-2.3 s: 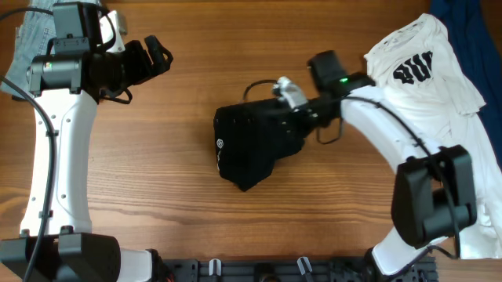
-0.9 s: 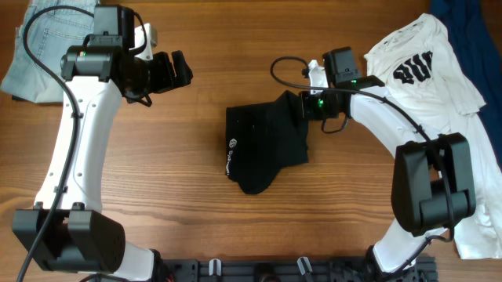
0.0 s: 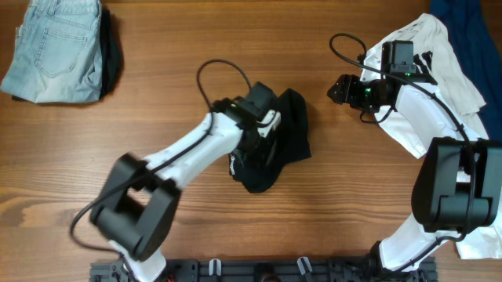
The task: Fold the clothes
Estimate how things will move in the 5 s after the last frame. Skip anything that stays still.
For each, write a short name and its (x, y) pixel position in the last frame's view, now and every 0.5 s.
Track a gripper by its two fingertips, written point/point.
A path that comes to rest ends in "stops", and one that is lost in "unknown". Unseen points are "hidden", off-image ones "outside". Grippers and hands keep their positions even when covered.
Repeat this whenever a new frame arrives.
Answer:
black garment with small white logo: (269, 141) (237, 127) (217, 120) (215, 121) (199, 106) (173, 81) (141, 65) (105, 54) (69, 44) (63, 41) (64, 41)
robot's left gripper: (265, 157)/(265, 157) (214, 133)/(217, 134) (182, 99)/(216, 111) (230, 128)/(252, 153) (221, 132)/(235, 145) (201, 111)/(202, 112) (63, 28)/(65, 28) outside (60, 28)/(89, 22) outside (56, 37)/(89, 27)

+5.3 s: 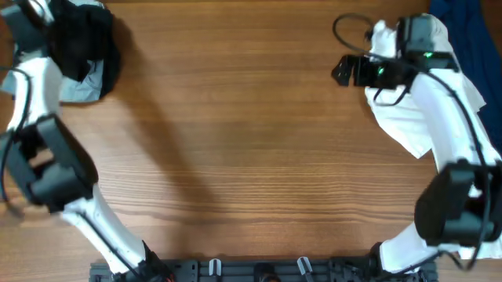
robot's left gripper: (38, 20)/(75, 8) outside (26, 53)/(71, 37) (27, 55)/(73, 40) (27, 55)/(73, 40) (28, 55)/(73, 40) (80, 25)/(136, 25) (111, 115)/(156, 112) (118, 146)/(158, 143) (124, 151)/(162, 146) (125, 152)/(162, 147)
robot's right gripper: (334, 71)/(366, 75) (403, 37)/(462, 28) (400, 65)/(460, 53) (360, 142)/(396, 142) (342, 152)/(385, 139) stops

